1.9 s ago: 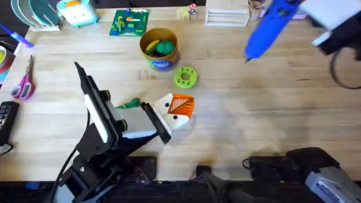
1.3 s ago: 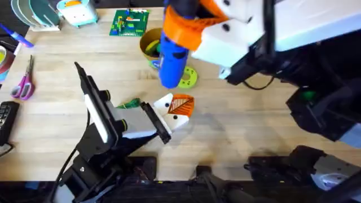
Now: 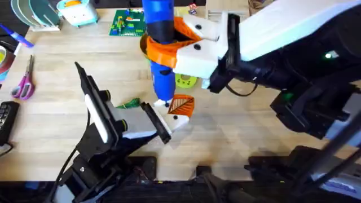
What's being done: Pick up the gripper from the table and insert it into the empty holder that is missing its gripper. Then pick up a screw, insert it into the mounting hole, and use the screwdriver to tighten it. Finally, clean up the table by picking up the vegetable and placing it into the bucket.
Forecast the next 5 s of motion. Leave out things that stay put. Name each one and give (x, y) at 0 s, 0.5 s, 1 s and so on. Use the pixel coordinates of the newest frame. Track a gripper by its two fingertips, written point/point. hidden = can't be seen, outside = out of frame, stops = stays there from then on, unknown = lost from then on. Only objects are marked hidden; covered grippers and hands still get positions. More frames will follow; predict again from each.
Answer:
blue electric screwdriver: (161, 38) (162, 36) (162, 38) (162, 40) (163, 41) (178, 32) (212, 27) hidden (234, 54) stops
robot's left gripper: (194, 99)/(194, 99) (194, 99)/(194, 99) (194, 99)/(194, 99) (194, 99)/(194, 99) (194, 99)/(194, 99) (194, 99)/(194, 99) (194, 99)/(194, 99) (194, 99)/(194, 99) (194, 99)/(194, 99) (187, 91)/(201, 108) (181, 85)/(203, 110)
robot's right gripper: (149, 32)/(149, 32) (149, 22)/(149, 22) (148, 30)/(148, 30) (150, 33)/(150, 33) (151, 37)/(151, 37) outside (214, 17)/(214, 17) (231, 50)/(231, 50) (224, 70)/(227, 46) (220, 74)/(231, 51) (210, 62)/(231, 40)

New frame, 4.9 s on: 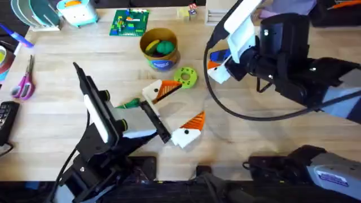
green toy asparagus bundle: (127, 106) (127, 106) (127, 106) (127, 106) (127, 106) (127, 106) (127, 106) (127, 106) (127, 106) (126, 96) (126, 83)
robot's left gripper: (183, 86)/(204, 112) (136, 68)/(171, 87) (93, 96)/(127, 122) (102, 102)/(132, 126) (90, 109)/(124, 121) (111, 97)/(130, 116) (116, 96)/(129, 113) (118, 100)/(131, 117) (118, 99)/(131, 116) (119, 100)/(129, 113) (125, 105)/(125, 105)
robot's right gripper: (211, 62)/(231, 40) (209, 61)/(231, 42) (209, 61)/(231, 43) (209, 61)/(231, 43) (209, 63)/(231, 45) (210, 67)/(232, 49) stops

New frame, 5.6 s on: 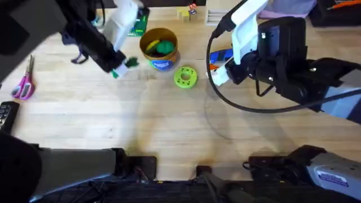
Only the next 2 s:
green toy asparagus bundle: (125, 67) (138, 25) (146, 26) (151, 38) (155, 46)
robot's left gripper: (125, 71)/(125, 71) (136, 18)/(136, 18) (158, 32)/(158, 32) (147, 27)/(167, 39) (142, 20)/(165, 29)
robot's right gripper: (210, 66)/(232, 48) (210, 64)/(231, 46) (210, 64)/(231, 46) (210, 64)/(231, 46) (212, 56)/(237, 37)

